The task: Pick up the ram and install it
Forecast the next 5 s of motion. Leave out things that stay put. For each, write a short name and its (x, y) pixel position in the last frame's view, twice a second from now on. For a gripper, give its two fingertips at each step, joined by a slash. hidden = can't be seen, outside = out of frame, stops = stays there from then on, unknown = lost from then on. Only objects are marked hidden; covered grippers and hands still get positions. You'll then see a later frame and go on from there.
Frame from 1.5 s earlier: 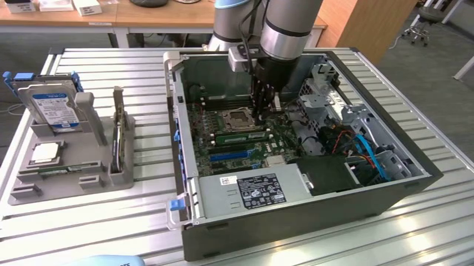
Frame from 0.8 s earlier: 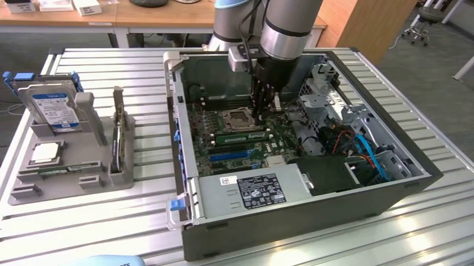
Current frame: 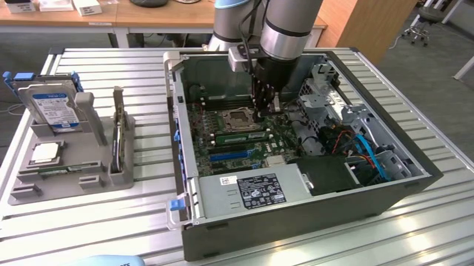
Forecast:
gripper: (257, 121)/(258, 121) (258, 121)/(258, 121) (259, 121)/(259, 121) (263, 120)/(263, 121) (268, 120)/(268, 120) (271, 120)/(271, 120) (272, 120)/(272, 120) (272, 121)/(272, 121) (271, 123)/(271, 123) stops

